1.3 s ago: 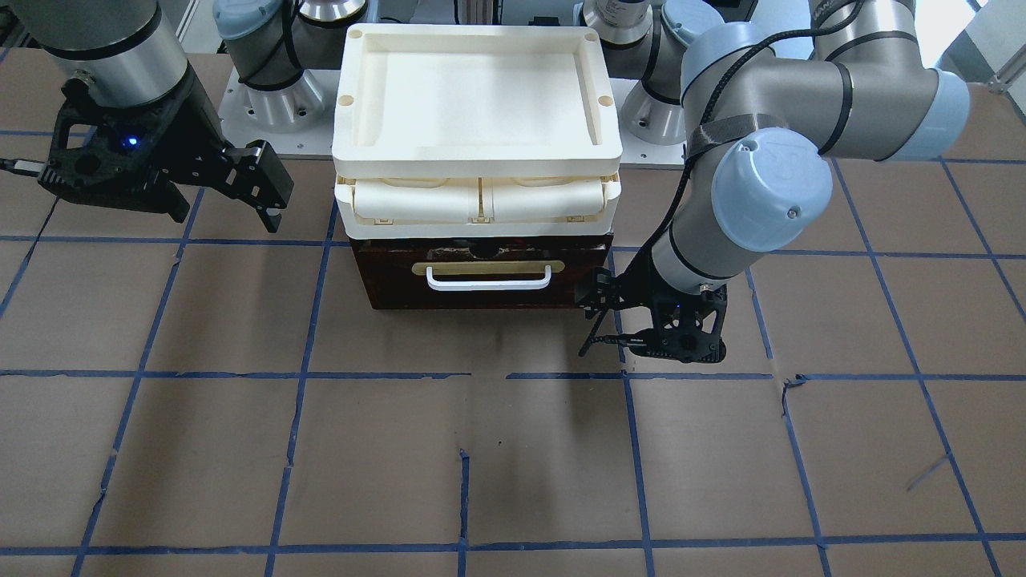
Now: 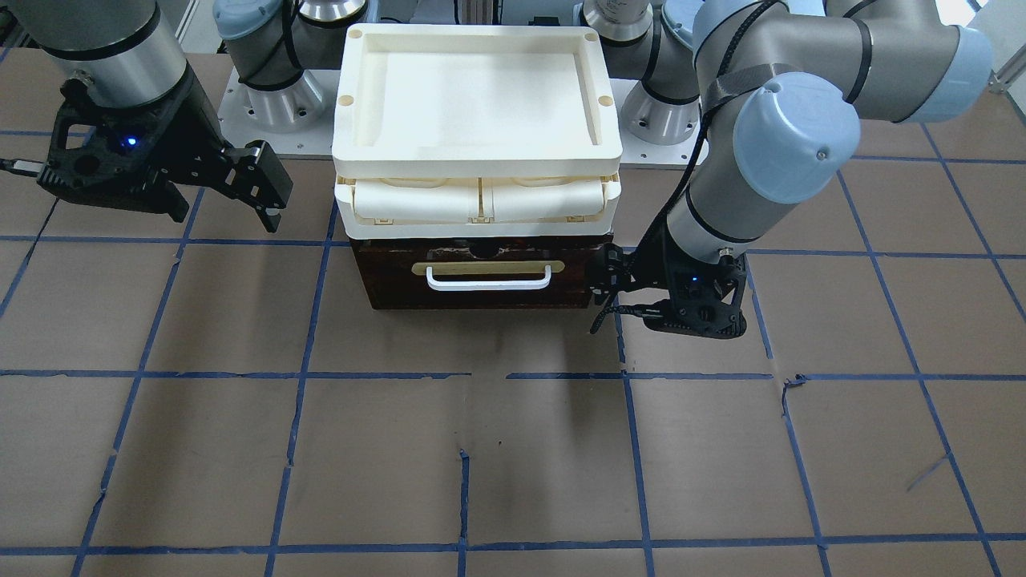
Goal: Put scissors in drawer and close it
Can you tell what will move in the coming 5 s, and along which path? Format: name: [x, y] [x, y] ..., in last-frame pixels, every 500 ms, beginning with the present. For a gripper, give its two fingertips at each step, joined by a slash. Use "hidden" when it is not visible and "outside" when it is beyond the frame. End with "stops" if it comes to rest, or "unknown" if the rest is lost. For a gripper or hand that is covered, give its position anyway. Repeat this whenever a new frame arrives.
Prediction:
robot's left gripper: [668, 295]/[601, 287] [703, 277]/[636, 272] [702, 271]/[635, 266] [699, 263]/[632, 257] [724, 251]/[654, 247] [766, 233]/[691, 235] [760, 225]/[686, 226] [748, 226]/[675, 224] stops

